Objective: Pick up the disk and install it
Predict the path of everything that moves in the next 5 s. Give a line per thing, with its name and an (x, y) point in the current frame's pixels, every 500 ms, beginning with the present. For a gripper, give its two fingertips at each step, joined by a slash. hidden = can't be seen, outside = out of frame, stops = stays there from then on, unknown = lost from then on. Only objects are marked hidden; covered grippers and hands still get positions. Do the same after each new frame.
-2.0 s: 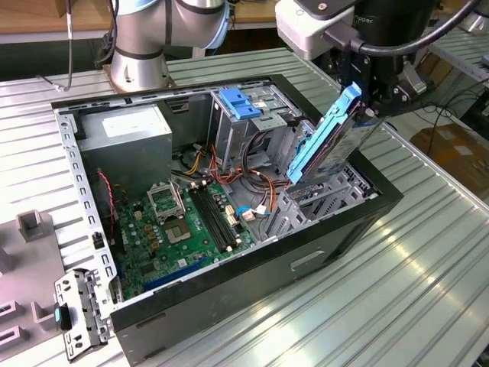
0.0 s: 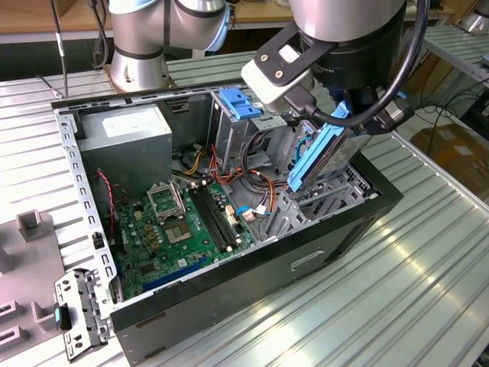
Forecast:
hard disk in blue caddy: (343, 141) (344, 141) (343, 141) (342, 142) (342, 145) (343, 146) (343, 147) (342, 147) (338, 154) (300, 209) (298, 212)
gripper: (350, 109)/(364, 123) (349, 110)/(364, 125) (350, 109)/(365, 124) (348, 111)/(363, 126) (348, 114)/(362, 129) (349, 116)/(363, 131) (348, 115)/(362, 131) (347, 116)/(361, 132) (348, 116)/(362, 132) (346, 114)/(364, 133) (348, 121)/(359, 133)

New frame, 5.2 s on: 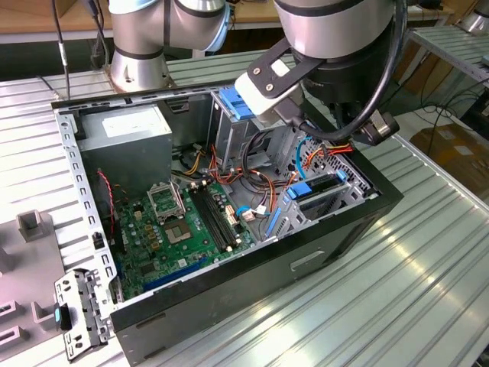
gripper: (350, 126)/(354, 132) (349, 133)/(349, 134) (346, 137)/(346, 138) (345, 139)/(345, 140) (344, 140)/(345, 140) (344, 140)/(345, 140) (354, 136)/(354, 136) (367, 131)/(367, 131) (373, 127)/(373, 127) (366, 126)/(367, 126) (361, 127)/(361, 127)

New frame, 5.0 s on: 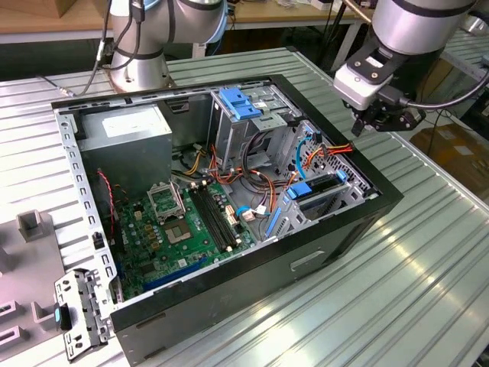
gripper: (361, 127)/(361, 127) (362, 127)/(363, 127) (357, 126)/(357, 127) (361, 132)/(361, 132) (358, 131)/(358, 131) (352, 130)/(353, 130) (349, 130)/(349, 130) (351, 129)/(351, 129) (353, 129)/(354, 129) (360, 138)/(360, 138) (360, 137)/(361, 137)

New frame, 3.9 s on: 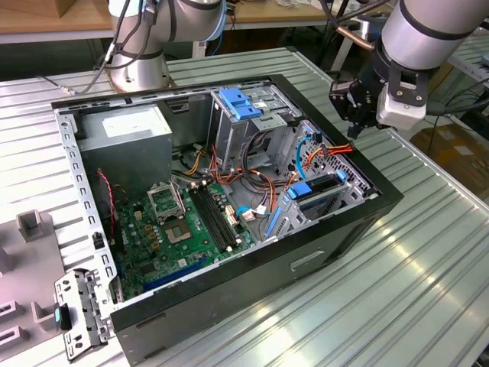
gripper: (353, 128)/(354, 128) (359, 136)/(359, 136) (360, 137)/(360, 137) (358, 136)/(361, 136) (351, 135)/(359, 135) (350, 139)/(364, 138) (346, 141)/(359, 141) (347, 142)/(361, 142) stops

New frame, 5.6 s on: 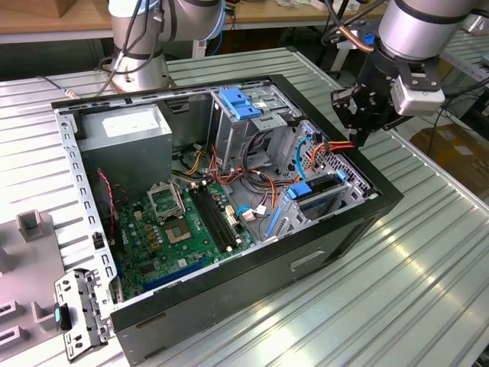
multicoloured SATA power cable: (328, 148) (323, 150) (318, 152) (319, 154) (320, 154) stops
gripper: (355, 137)/(358, 137) (346, 140)/(350, 140) (343, 142)/(347, 142) (346, 145)/(350, 145) (348, 147)/(352, 148) (349, 149)/(353, 150) (349, 149)/(353, 150) (349, 150)/(353, 151) (349, 151)/(353, 152) (351, 153)/(354, 154) (351, 155)/(355, 157)

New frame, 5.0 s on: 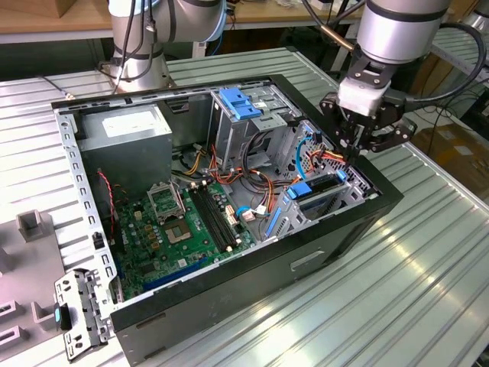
gripper: (351, 155)/(355, 157) (347, 158)/(351, 160) (346, 161)/(350, 162) (347, 164)/(350, 166) (347, 165)/(350, 167) (347, 165)/(350, 167) (347, 165)/(350, 167) (347, 167)/(350, 169) (343, 164)/(346, 166) (339, 165)/(342, 167) (335, 164)/(338, 167)

